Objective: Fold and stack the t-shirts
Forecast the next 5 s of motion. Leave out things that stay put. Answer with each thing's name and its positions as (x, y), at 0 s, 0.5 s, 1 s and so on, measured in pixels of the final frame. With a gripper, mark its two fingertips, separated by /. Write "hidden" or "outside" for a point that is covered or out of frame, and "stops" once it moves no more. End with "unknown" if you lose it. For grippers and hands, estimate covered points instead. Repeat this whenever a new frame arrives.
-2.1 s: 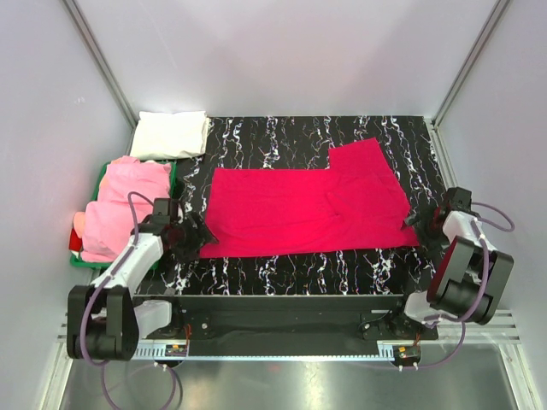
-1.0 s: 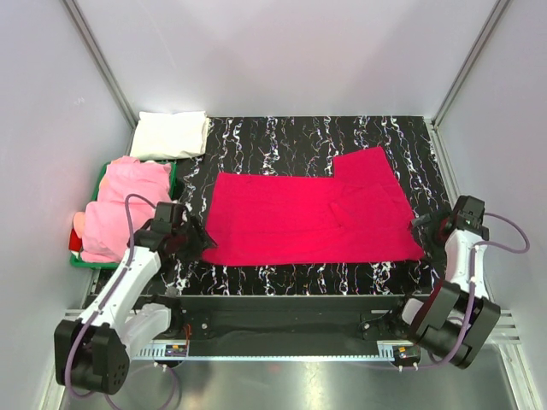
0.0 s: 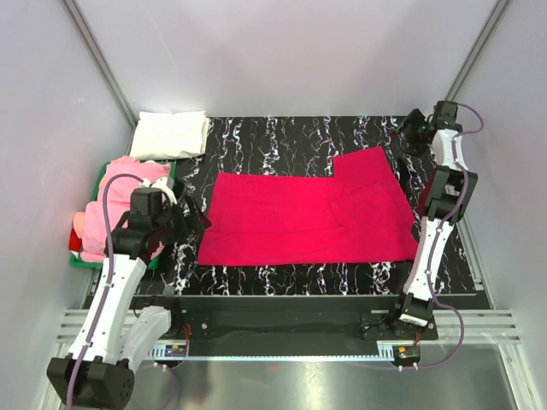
robot's left gripper: (188, 233)/(211, 225) (187, 232)/(210, 224) (187, 231)/(210, 223) (187, 232)/(210, 223) (188, 232)/(210, 223) (189, 232)/(211, 223) (190, 232)/(212, 224) (198, 205)/(218, 196) (214, 180)/(231, 174) (215, 175)/(227, 171) (223, 174)/(223, 174)
robot's right gripper: (389, 134)/(403, 149) (371, 141)/(379, 150) (371, 151)/(371, 151) (376, 144)/(376, 144) (375, 134)/(393, 147) (365, 144)/(383, 152) (373, 151)/(373, 151) (377, 147)/(377, 147) (373, 151)/(373, 151) (373, 147)/(373, 147) (380, 149)/(380, 149)

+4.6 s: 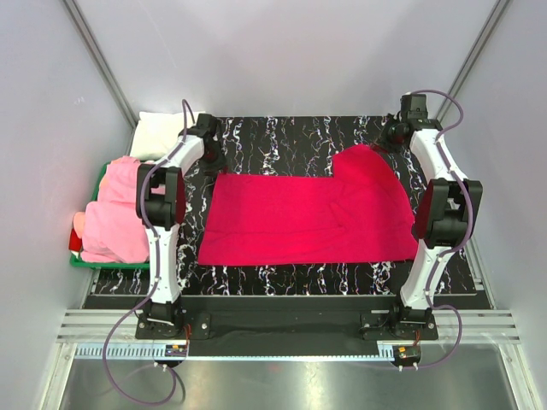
red t-shirt: (315, 215) (315, 215) (313, 218) (312, 225) (312, 233) stops
robot's left gripper: (217, 176)/(226, 173) (222, 174)/(222, 174) (218, 174)/(218, 174) (213, 207)/(213, 207) (209, 214)/(209, 214) (191, 237)/(215, 229) (191, 226)/(215, 220) (192, 226)/(216, 220) (192, 226)/(216, 220) (192, 226)/(216, 220) (205, 229)/(228, 225)
robot's right gripper: (373, 147)/(373, 147) (383, 149)/(383, 149) (389, 159)/(389, 159) (403, 202)/(403, 202) (411, 221)/(411, 221) (407, 220)/(421, 245) (362, 203)/(378, 217) (351, 202)/(367, 211) (361, 214)/(361, 214) (362, 225)/(362, 225) (343, 228)/(369, 241)

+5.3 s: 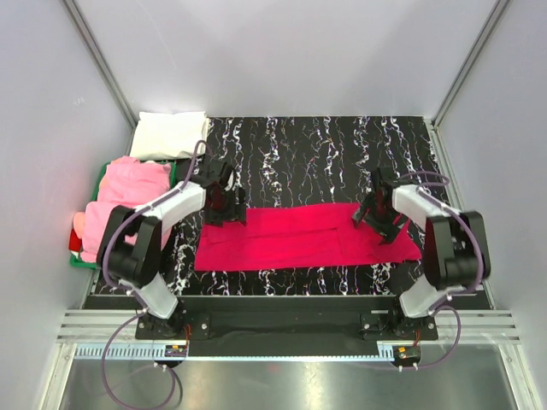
red t-shirt: (309, 237) (294, 219) (301, 223) (303, 224) (303, 224) (303, 223) (305, 212) stops
robot's left gripper: (224, 226)/(246, 224) (231, 241)/(251, 237) (300, 303)/(322, 302) (277, 279)/(301, 278) (247, 289)/(268, 287) (264, 261)/(282, 259) (281, 241)/(296, 237) (267, 240)/(286, 236) (251, 279)/(271, 274) (259, 280)/(275, 275) (277, 281)/(278, 281)
robot's right gripper: (356, 228)/(379, 243) (342, 185)/(362, 197) (297, 146)/(317, 156) (304, 151)/(324, 160) (333, 247)/(356, 260) (323, 245)/(340, 258) (304, 217)/(321, 228) (318, 213)/(342, 225) (336, 265)/(359, 279) (337, 286)/(348, 294) (339, 291)/(340, 292)

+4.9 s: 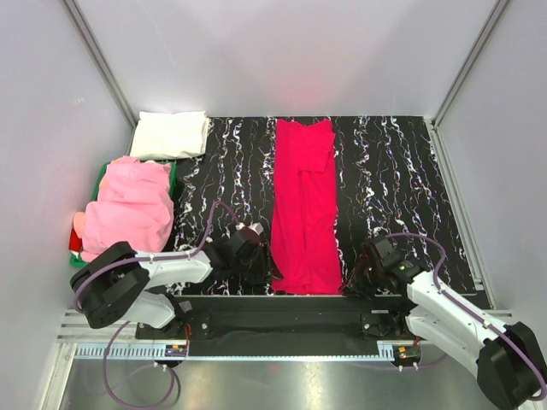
red t-shirt: (305, 208) (302, 213) (303, 213) (303, 214) (302, 209) (302, 191) (302, 187) stops
robot's left gripper: (274, 281)/(282, 278) (270, 285)/(271, 284) (259, 289)/(274, 281) (270, 290)/(270, 290) (268, 278)/(268, 278) (267, 231)/(268, 231) (271, 203)/(272, 203) (271, 192)/(275, 190) (254, 169)/(271, 159) (252, 230)/(268, 222) (261, 237)/(275, 231)
robot's right gripper: (338, 290)/(342, 293) (340, 289)/(340, 289) (341, 291)/(341, 291) (343, 290)/(343, 290) (344, 278)/(344, 278) (337, 228)/(337, 228) (342, 194)/(342, 194) (335, 183)/(335, 183) (332, 167)/(347, 175) (332, 229)/(346, 238) (331, 237)/(334, 239)

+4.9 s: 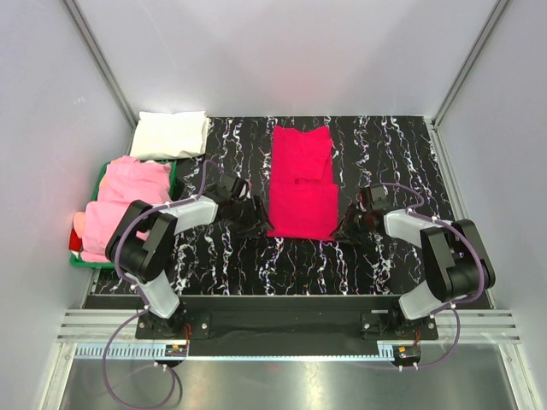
red t-shirt: (303, 184) (303, 184) (302, 188) (300, 196) (301, 198) (302, 204) (301, 206) (299, 199) (299, 191) (299, 181) (298, 176)
robot's left gripper: (260, 237)/(275, 230) (269, 237)/(275, 234) (270, 237)/(270, 237) (262, 256)/(278, 250) (273, 258)/(283, 254) (279, 259)/(279, 259) (275, 264)/(275, 264) (267, 210)/(267, 210) (268, 175)/(268, 175) (265, 162)/(265, 162) (246, 161)/(259, 143)
robot's right gripper: (330, 237)/(334, 239) (332, 237)/(333, 238) (333, 236)/(333, 236) (337, 245)/(337, 246) (337, 248)/(338, 249) (339, 250)/(340, 250) (344, 253)/(344, 253) (334, 195)/(334, 195) (330, 163)/(331, 163) (322, 147)/(322, 147) (318, 150)/(332, 165)

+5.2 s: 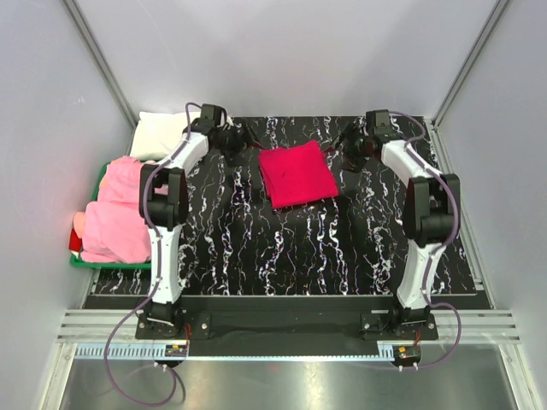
red t-shirt: (297, 174) (298, 180) (298, 196) (303, 218) (303, 218) (303, 218) (303, 213) (303, 207) (301, 202) (295, 199) (291, 196)
robot's left gripper: (251, 163)/(266, 148) (258, 178)/(273, 165) (273, 187)/(277, 185) (260, 226)/(278, 217) (264, 198)/(279, 192) (270, 200)/(272, 199) (271, 187)/(271, 187) (263, 182)/(284, 174) (266, 182)/(282, 177) (287, 180)/(287, 180) (246, 142)/(246, 142)
robot's right gripper: (324, 152)/(339, 166) (326, 175)/(339, 186) (323, 206)/(324, 206) (328, 226)/(345, 237) (322, 183)/(335, 190) (327, 192)/(328, 192) (330, 183)/(330, 183) (331, 187)/(348, 196) (341, 190)/(359, 200) (348, 208)/(365, 217) (347, 215)/(363, 225)

